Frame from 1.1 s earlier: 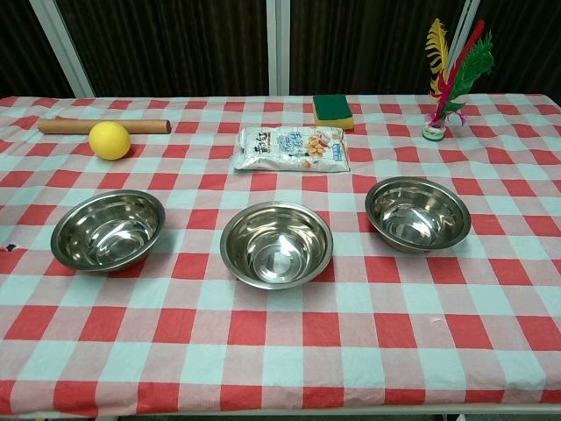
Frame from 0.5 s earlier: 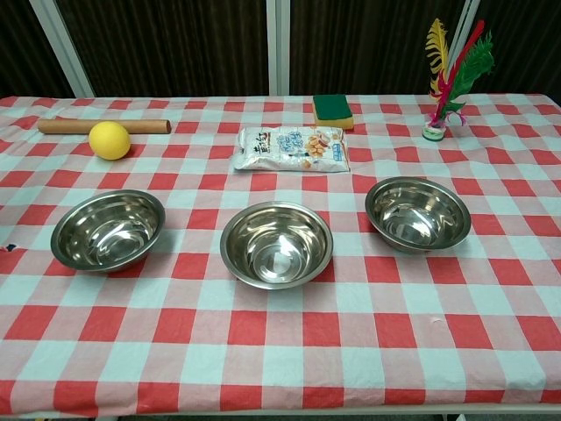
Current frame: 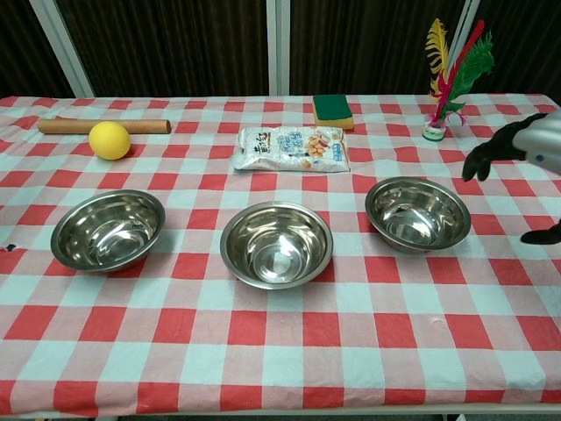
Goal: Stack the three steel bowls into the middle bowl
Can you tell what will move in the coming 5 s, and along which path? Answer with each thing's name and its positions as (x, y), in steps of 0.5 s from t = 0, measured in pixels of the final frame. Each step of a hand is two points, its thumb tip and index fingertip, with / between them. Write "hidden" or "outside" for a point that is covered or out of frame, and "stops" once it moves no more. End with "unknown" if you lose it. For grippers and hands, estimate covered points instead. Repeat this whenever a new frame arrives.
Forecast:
steel bowl: (417, 215) (417, 215) (417, 215) (422, 211) (417, 196) (366, 191) (293, 207) (271, 248) (266, 246) stops
steel bowl: (276, 245) (276, 245) (276, 245) (276, 245) (276, 245) (276, 245) (274, 246) (267, 252) (266, 247) stops
left robot hand: outside outside outside outside outside outside outside outside outside (0, 268)/(68, 200) (76, 283)/(135, 230)
right robot hand: (522, 239)/(465, 180) (458, 261)/(415, 221) (436, 255)/(421, 241) (430, 249)/(426, 240) (425, 232)/(418, 217) (377, 231)/(368, 215) (321, 245)/(295, 222) (345, 247)/(258, 177) (419, 149)/(346, 53) (514, 61)/(548, 0) (538, 60)/(559, 0)

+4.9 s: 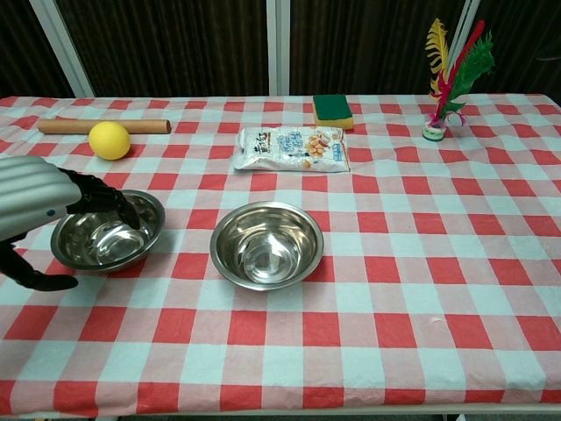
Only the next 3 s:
steel bowl: (108, 231) (108, 231) (103, 229) (129, 223) (143, 204) (210, 194) (266, 240)
left robot hand: (75, 282)/(138, 227) (77, 287)/(126, 243) (81, 283)/(107, 257) (111, 266)/(100, 253) (125, 250)/(105, 241) (188, 241)/(170, 232) (220, 266)/(252, 241)
right robot hand: (536, 59)/(559, 0) (544, 66)/(559, 0) (541, 66)/(559, 0) (547, 69)/(559, 0) outside outside outside

